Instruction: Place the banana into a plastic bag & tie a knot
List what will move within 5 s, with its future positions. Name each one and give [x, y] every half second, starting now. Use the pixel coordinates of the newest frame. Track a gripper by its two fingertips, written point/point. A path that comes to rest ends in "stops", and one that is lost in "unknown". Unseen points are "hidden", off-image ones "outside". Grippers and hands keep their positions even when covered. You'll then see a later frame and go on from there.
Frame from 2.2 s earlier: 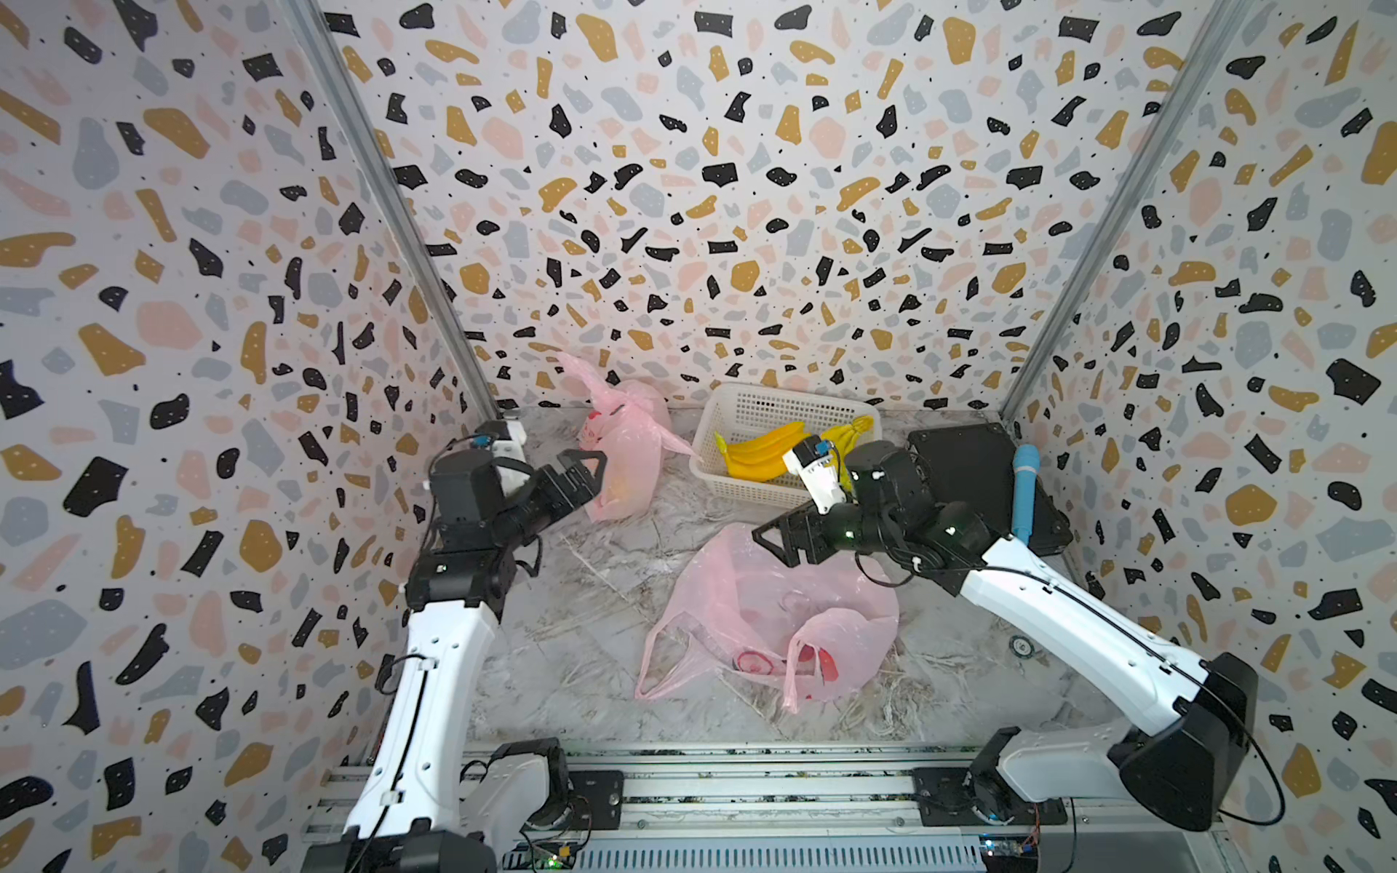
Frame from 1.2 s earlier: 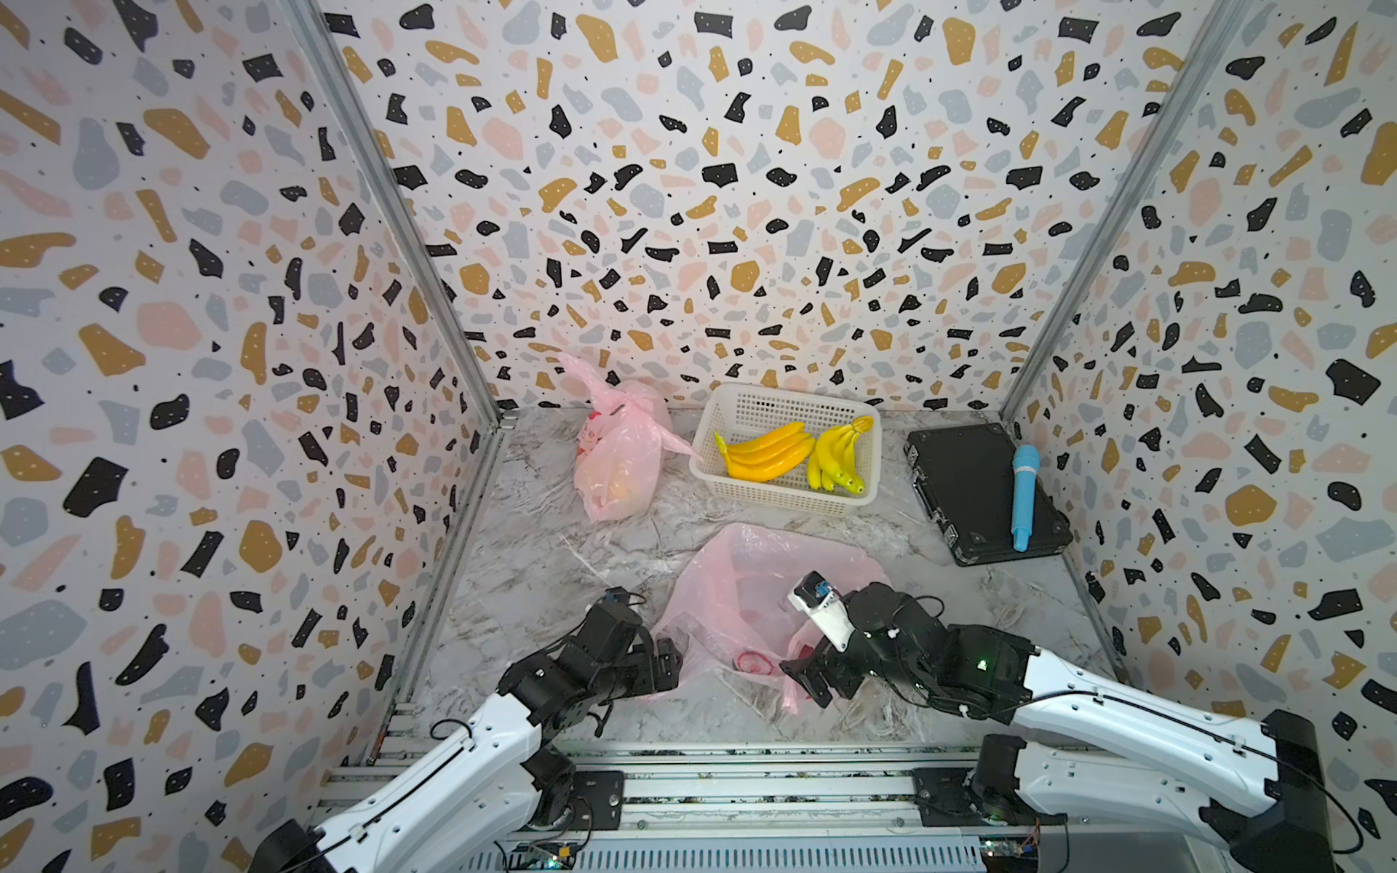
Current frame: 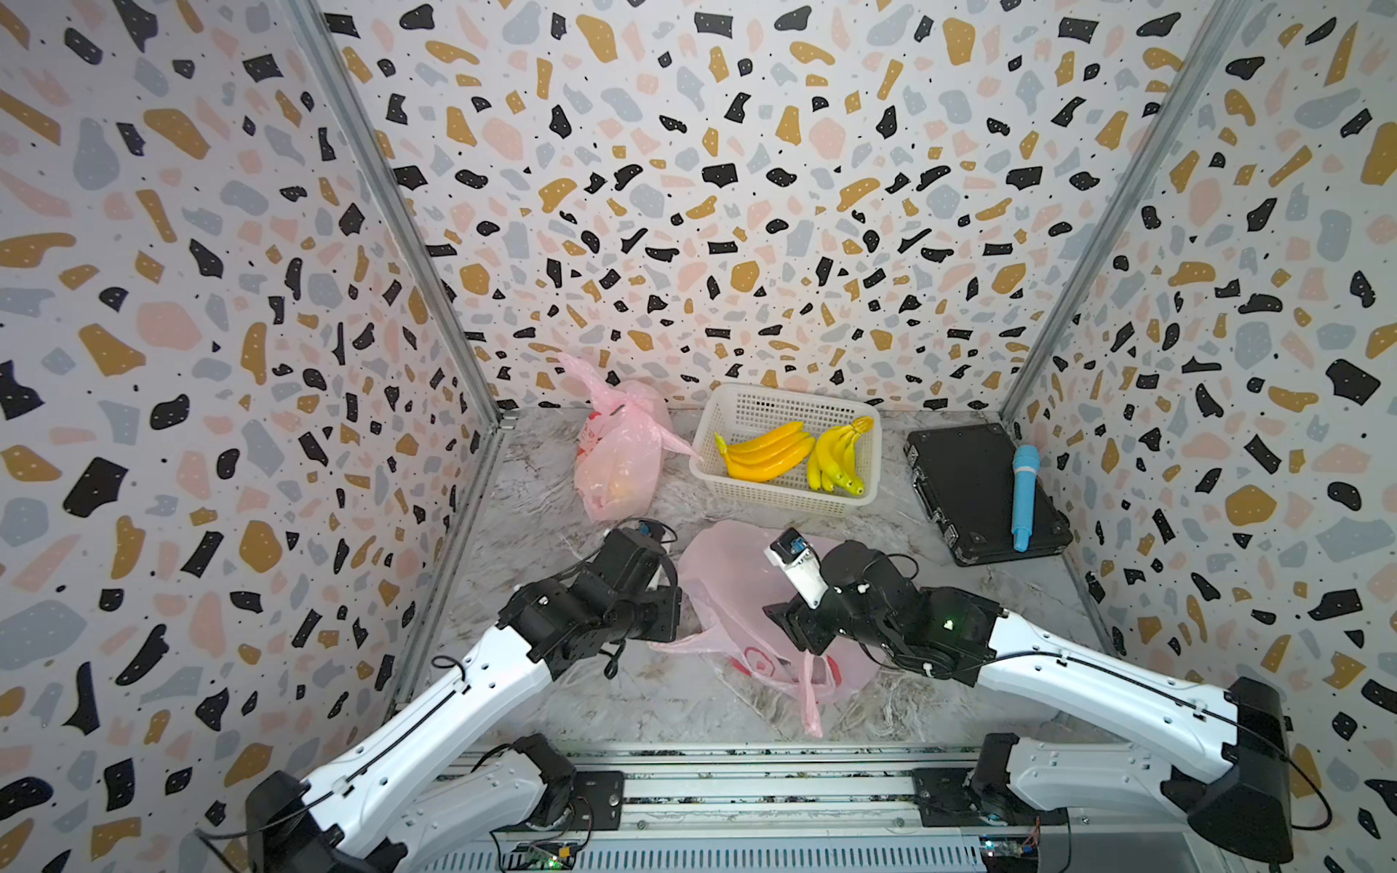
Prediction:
pink printed plastic bag: [768, 613] [767, 618] [775, 611] [781, 601] [781, 598] [770, 595] [735, 589] [719, 588] [716, 581] [727, 574] [746, 572]
robot's left gripper: [670, 608]/[671, 608] [672, 600]/[673, 600] [654, 599]/[677, 605] [652, 611]/[704, 616] [669, 596]/[718, 594] [664, 552]/[665, 552] [638, 532]/[639, 532] [638, 528]/[640, 528] [633, 528]/[634, 528] [614, 540]/[615, 540] [632, 538]/[633, 538]
robot's right gripper: [765, 610]/[791, 582] [721, 639]/[750, 604] [752, 597]/[753, 596] [756, 568]/[757, 568] [754, 571]/[755, 571] [775, 546]/[775, 546] [771, 548]/[800, 539] [736, 651]/[764, 586] [682, 711]/[686, 635] [731, 563]/[732, 562] [874, 525]/[875, 526]

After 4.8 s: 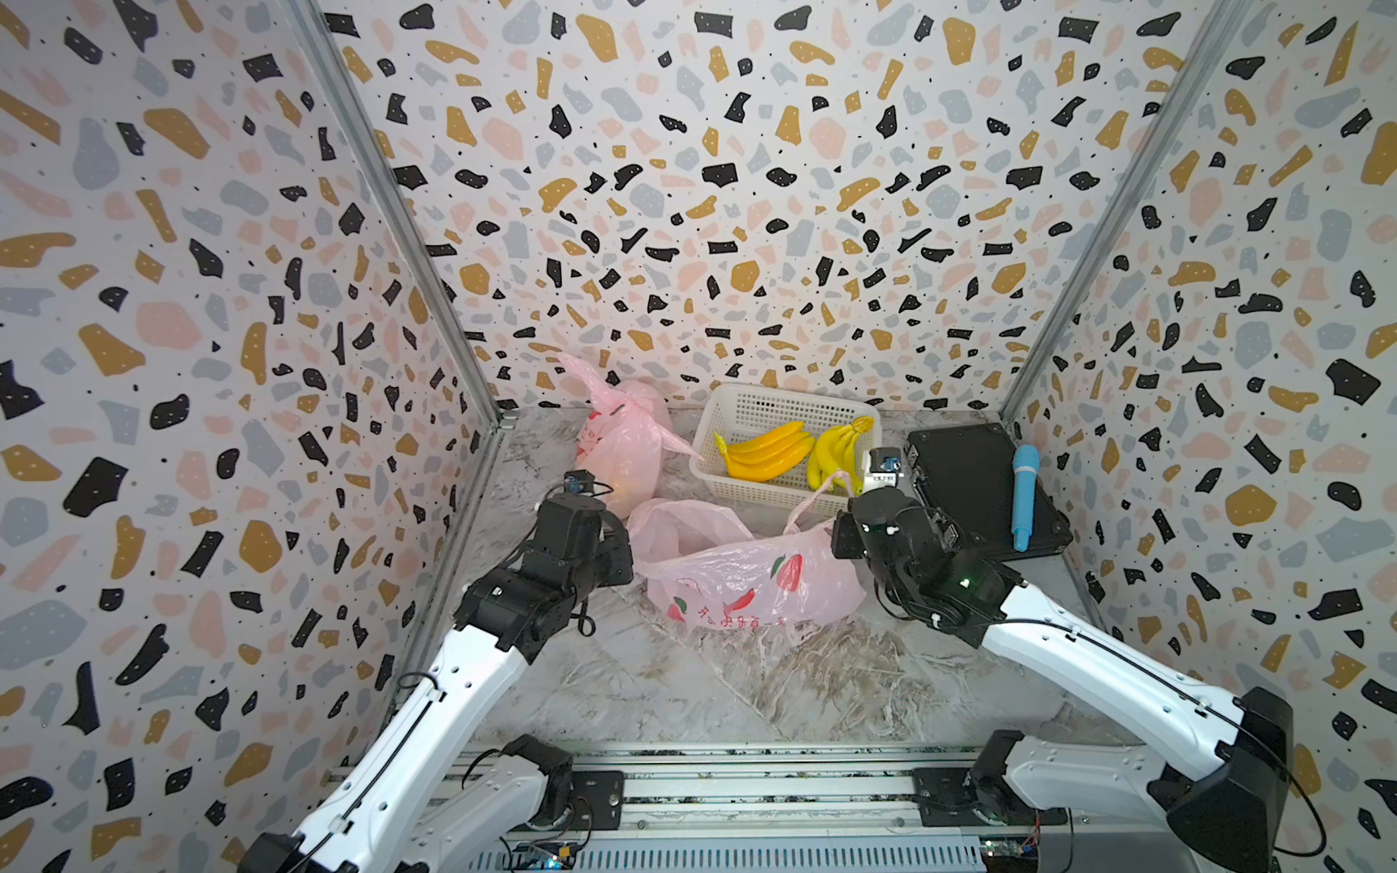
pink printed plastic bag: [744, 570] [748, 576] [747, 582] [728, 587] [718, 592] [715, 594] [714, 594] [717, 597] stops
orange-yellow banana bunch: [764, 452] [764, 452] [764, 452] [764, 452] [764, 452] [763, 452] [761, 448] [754, 433] [740, 426] [716, 505] [702, 541]
bright yellow banana bunch: [838, 456] [838, 456] [838, 456] [838, 456] [838, 456] [838, 456] [836, 450] [824, 430] [821, 441] stops
robot's left gripper: [612, 542]/[613, 542] [651, 561]/[652, 561] [652, 540]/[653, 540] [639, 537]/[640, 537] [635, 531]/[636, 531] [630, 530]/[631, 530] [629, 532]/[631, 532] [633, 539]/[634, 539] stops
robot's right gripper: [852, 501]/[853, 501] [857, 563]/[859, 564] [820, 505]/[852, 507] [795, 444]/[823, 447] [750, 449]/[778, 444] [719, 464]/[747, 453] [723, 451]/[741, 443] [732, 434]/[737, 432] [740, 418]/[743, 417] [727, 497]/[727, 497] [714, 525]/[715, 526]

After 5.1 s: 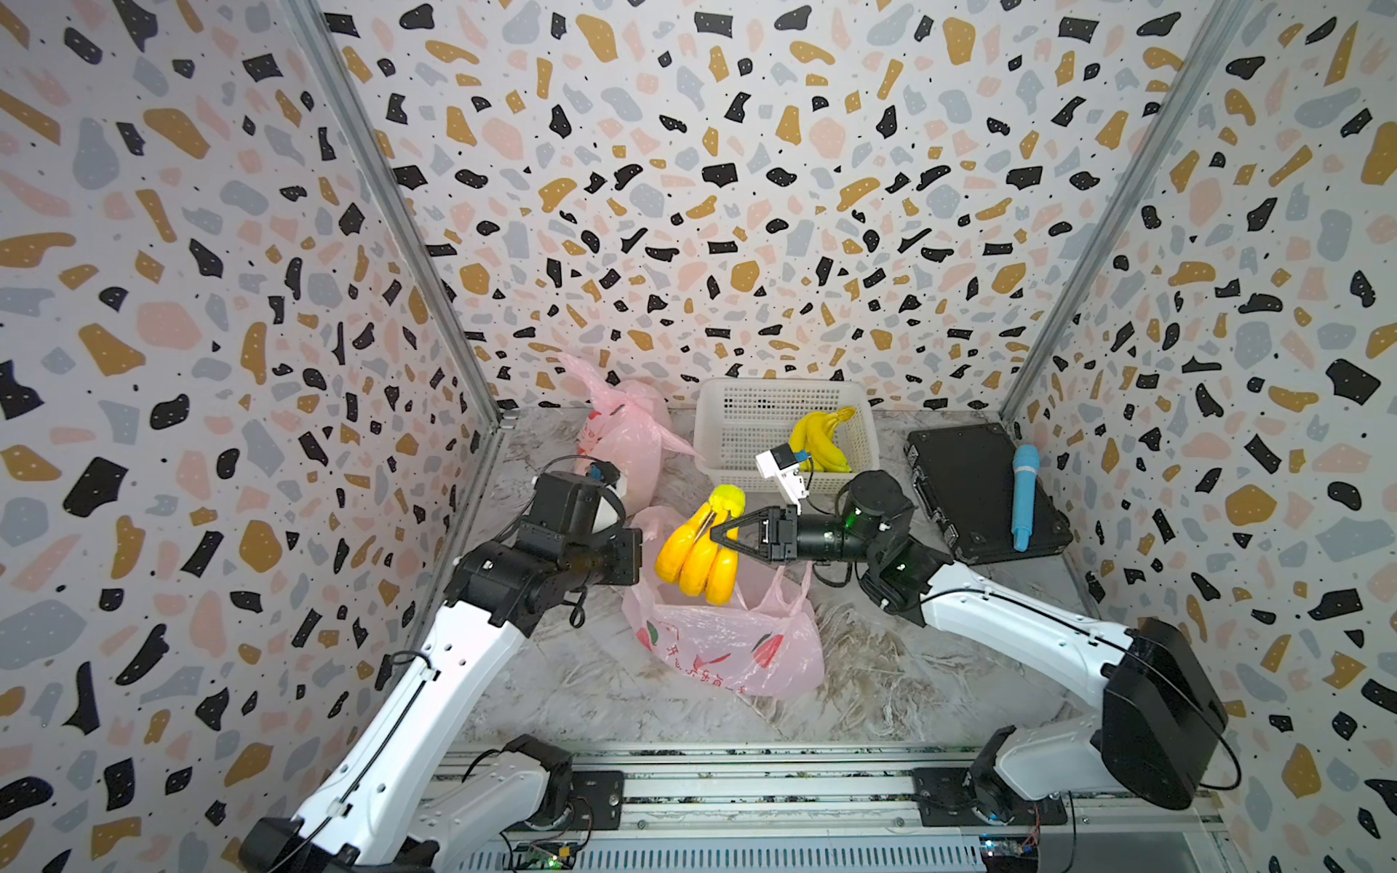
pink printed plastic bag: [725, 605] [736, 605] [746, 600] [755, 596] [754, 596] [753, 596] [753, 596] [751, 598] [751, 600] [747, 604] [741, 611]
orange-yellow banana bunch: [701, 546] [716, 567] [734, 581] [751, 594] [751, 594] [751, 594] [750, 594] [744, 600] [742, 605] [740, 609] hidden
bright yellow banana bunch: [821, 441] [821, 441] [821, 441] [821, 441] [819, 442] [817, 443] [805, 435] [767, 422] [697, 550] [726, 560] [723, 579]
robot's right gripper: [712, 531]/[713, 532] [726, 569]/[730, 569] [716, 611]/[746, 588] [773, 498]/[807, 484] [800, 437]/[835, 438] [803, 448]/[824, 445] [801, 430]/[813, 429] [775, 440]/[781, 431] [718, 573]/[720, 558] [745, 581]/[752, 565] [736, 620]/[743, 601]

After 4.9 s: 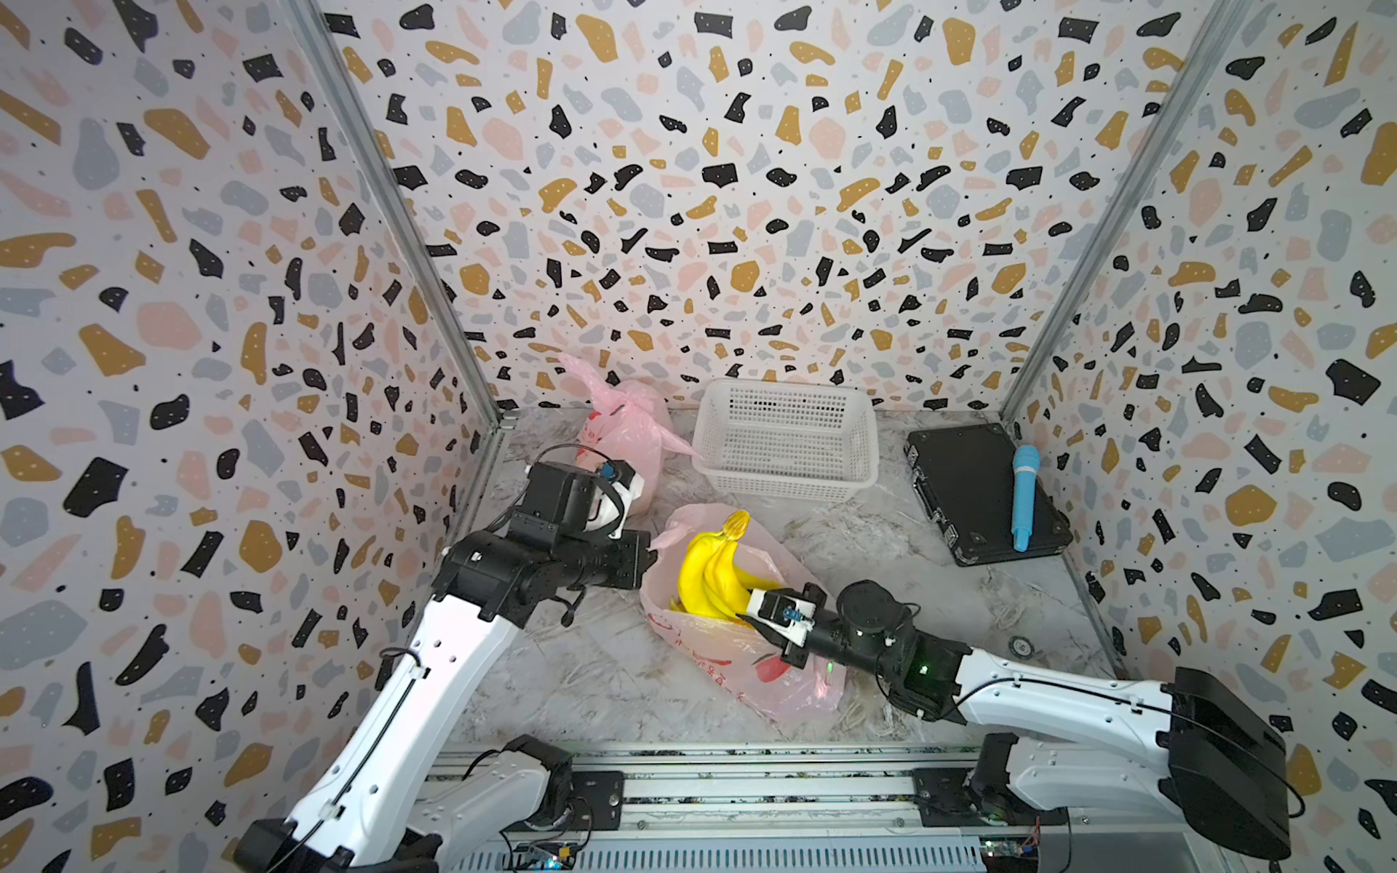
pink printed plastic bag: [742, 611] [736, 613] [732, 611] [731, 609] [731, 609] [730, 608] [743, 593] [728, 610] [735, 593] [741, 583] [751, 572]
orange-yellow banana bunch: hidden [720, 618] [713, 612] [712, 609] [712, 609] [712, 610] [719, 623] [705, 659] [713, 648] [720, 641] [731, 634]
bright yellow banana bunch: [723, 574] [724, 597] [734, 596] [741, 592] [740, 589] [738, 590] [745, 597] [730, 631] [736, 621] [741, 615] [748, 607]
robot's left gripper: [653, 555]/[654, 555] [653, 549]/[654, 549] [641, 535]/[642, 535] [640, 528]/[641, 528] [638, 528]/[639, 528] [636, 527]/[637, 527] [613, 487]/[614, 487] [604, 491]/[650, 494] [618, 504]/[674, 510] [590, 534]/[652, 540] [604, 535]/[662, 547]
robot's right gripper: [738, 613]/[745, 595] [737, 643]/[745, 610] [736, 633]/[762, 562] [794, 646]/[826, 580] [766, 628]/[803, 571] [773, 606]/[774, 604] [794, 538]/[795, 537] [805, 524]/[806, 524] [806, 496]/[807, 496] [798, 475]/[799, 475] [816, 471]/[817, 471]

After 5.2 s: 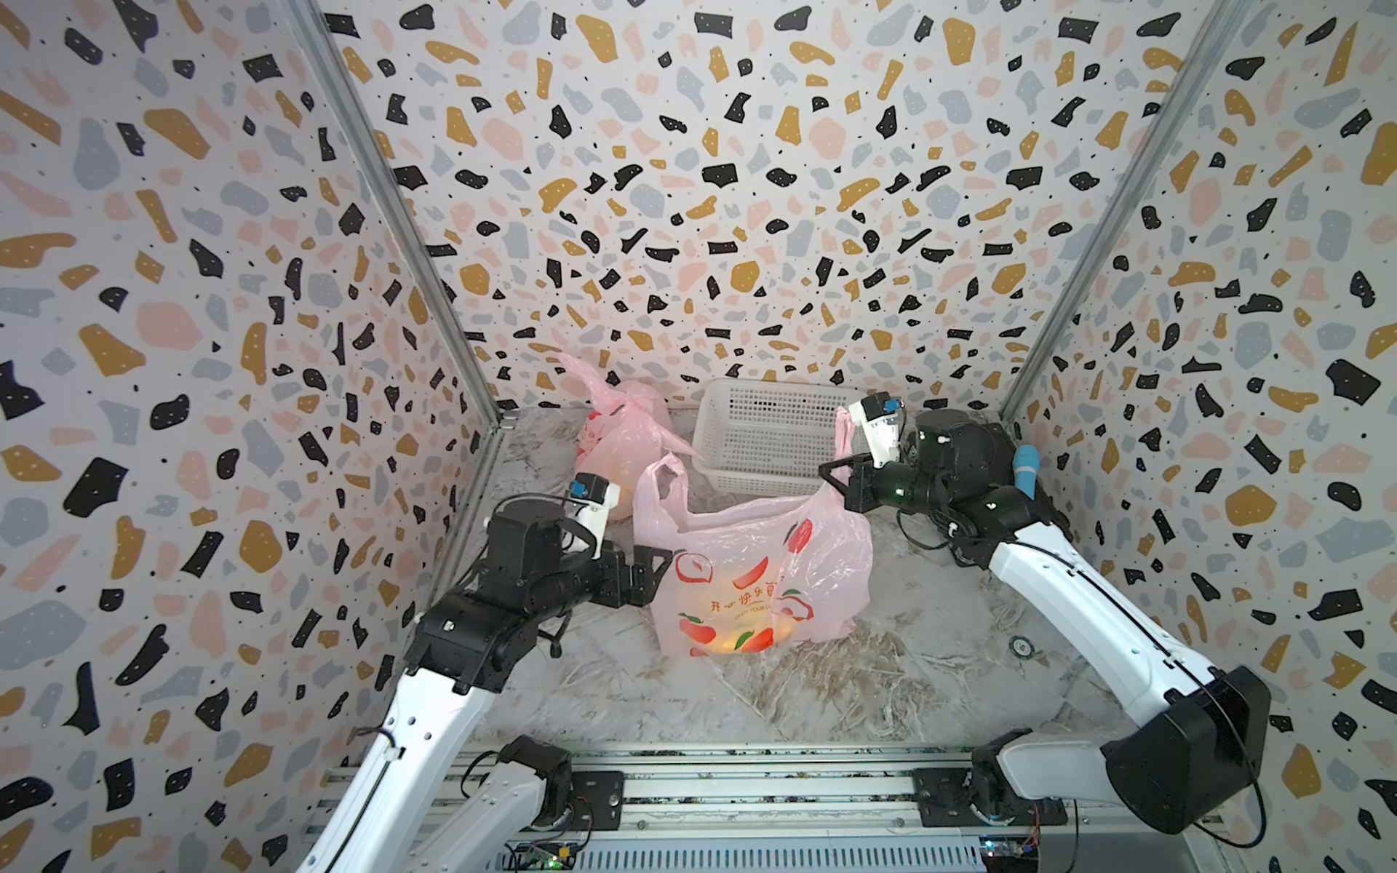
pink printed plastic bag: [755, 567] [763, 567] [763, 565] [762, 562] [761, 561] [757, 569] [756, 585] [749, 615] stops
orange-yellow banana bunch: [736, 631] [740, 628] [740, 629] [740, 629] [739, 629] [732, 632] [723, 640] [712, 661] stops
robot's left gripper: [614, 544]/[669, 555] [638, 519]/[682, 539] [657, 499]/[680, 528] [679, 486]/[696, 510] [686, 493]/[697, 507] [692, 481]/[693, 482] [702, 509]/[703, 509] [731, 539]/[732, 540] [744, 558]/[745, 558] stops
robot's right gripper: [820, 469]/[821, 469] [819, 471]/[820, 471] [811, 476]/[811, 476] [804, 468]/[804, 468] [799, 471]/[799, 471] [812, 483]/[813, 482] [798, 530]/[798, 529] [770, 576]/[770, 575] [766, 588]/[776, 565] [771, 592]/[796, 548] [771, 595]/[787, 564]

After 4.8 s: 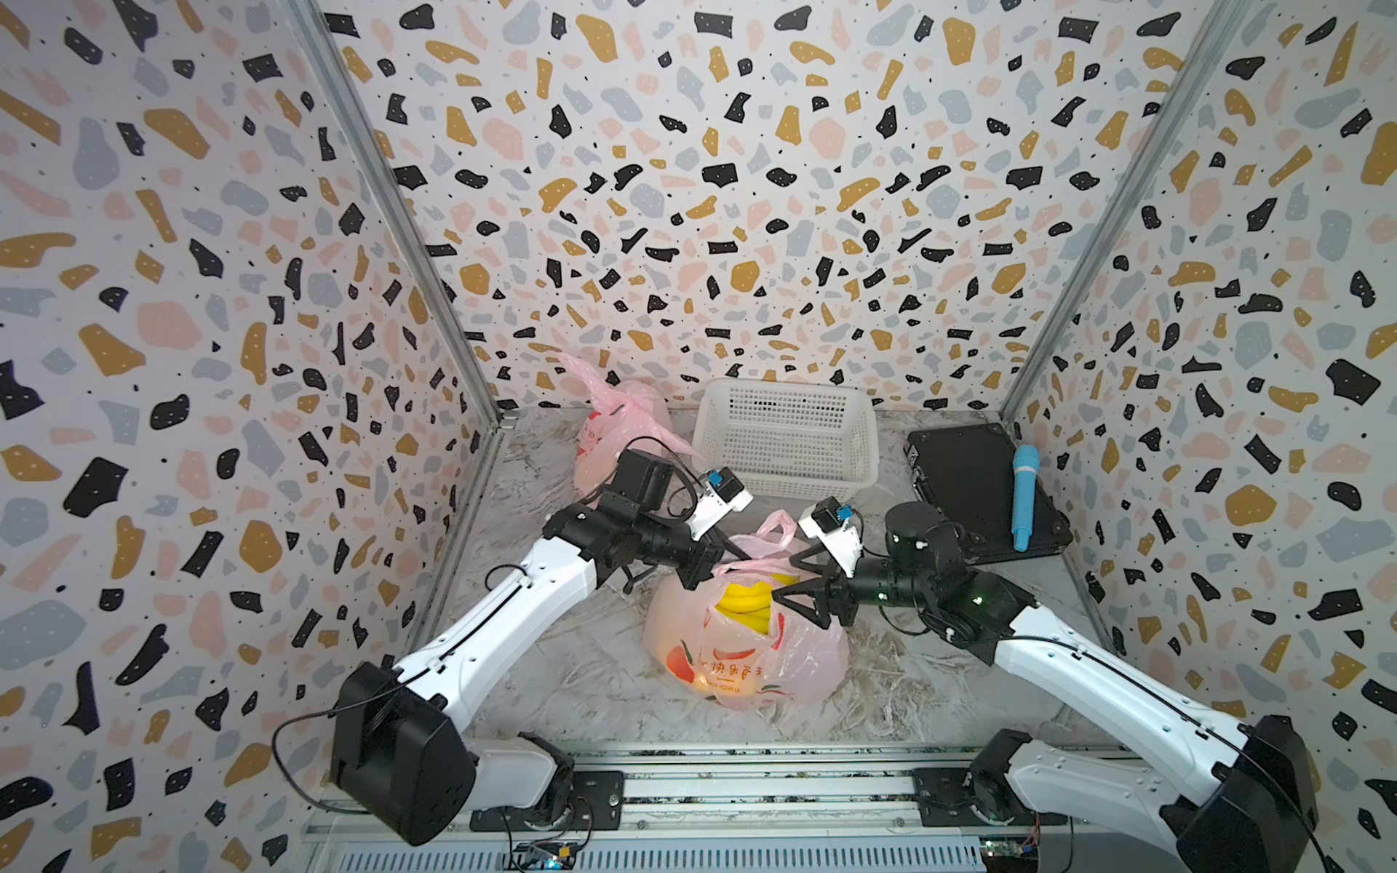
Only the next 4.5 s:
robot's right gripper: [773, 595]/[790, 563] [766, 613]/[789, 572] [767, 597]/[786, 566] [775, 582]/[775, 581] [788, 575]/[788, 574] [770, 592]/[786, 567] [775, 609]/[800, 554] [765, 620]/[787, 561] [760, 603]/[761, 602] [785, 584]/[786, 583]

